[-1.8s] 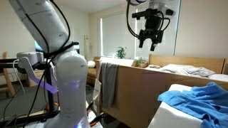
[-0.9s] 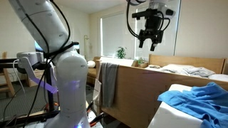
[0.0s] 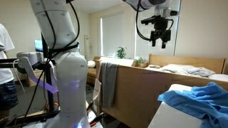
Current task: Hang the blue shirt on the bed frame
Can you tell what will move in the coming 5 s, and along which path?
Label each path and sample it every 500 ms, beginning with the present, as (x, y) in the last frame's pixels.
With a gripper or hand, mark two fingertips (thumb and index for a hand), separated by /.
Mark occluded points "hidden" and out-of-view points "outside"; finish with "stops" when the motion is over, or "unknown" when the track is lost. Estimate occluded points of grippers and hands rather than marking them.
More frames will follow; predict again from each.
gripper: (163, 49)/(154, 47) (178, 54)/(171, 53) (187, 56)/(185, 56) (192, 56)/(197, 57) (195, 56)/(202, 56) (192, 63)/(200, 61) (189, 69)/(197, 68) (192, 75)/(201, 72) (202, 77)/(211, 73) (209, 80)/(220, 75) (210, 86)/(220, 82)

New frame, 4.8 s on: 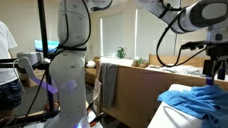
blue shirt: (202, 103) (202, 103) (202, 103) (202, 103) (202, 102) (198, 95) (192, 90) (185, 89) (178, 84) (169, 73) (166, 70)
white VR controller: hidden hidden hidden hidden hidden hidden hidden hidden hidden (3, 31) (14, 30)
gripper: (210, 84)/(221, 80) (209, 88)/(219, 84) (202, 95)/(209, 92) (203, 96)/(205, 95) (205, 88)/(206, 88) (188, 63)/(189, 62) (179, 51)/(179, 51) (166, 49)/(166, 49) (161, 46)/(161, 46) (161, 41)/(160, 41) (161, 41)/(161, 41)

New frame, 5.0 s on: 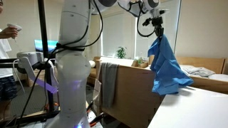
blue shirt: (166, 70) (160, 70) (160, 73) (157, 79) (158, 79) (158, 76) (157, 74) (156, 75) (156, 76) (156, 78) (155, 82)
white VR controller: (14, 30) (23, 28) (35, 33) (46, 37) (49, 31) (49, 28) (49, 29) (49, 31) (49, 33) (47, 33) (41, 32)
human hand: (12, 27)/(17, 29) (21, 26)/(26, 28) (35, 32)/(39, 33) (45, 35)/(49, 36) (48, 29)/(52, 30) (49, 25)/(53, 27) (48, 27)/(52, 28) (48, 29)/(52, 30) (48, 30)/(52, 32) (46, 31)/(50, 32) (41, 31)/(45, 32)
gripper: (161, 41)/(161, 41) (160, 42)/(160, 42) (160, 44)/(159, 45) (159, 54)/(158, 55) (159, 54)/(158, 55) (159, 51)/(158, 51) (159, 49)/(159, 49) (161, 49)/(160, 49) (162, 50)/(161, 50) stops

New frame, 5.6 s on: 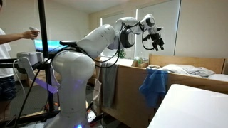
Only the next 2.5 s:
gripper: (163, 50)/(158, 51) (157, 47)/(151, 48) (155, 43)/(148, 44) (157, 42)/(149, 42) (162, 39)/(153, 39) (158, 37)/(150, 37)

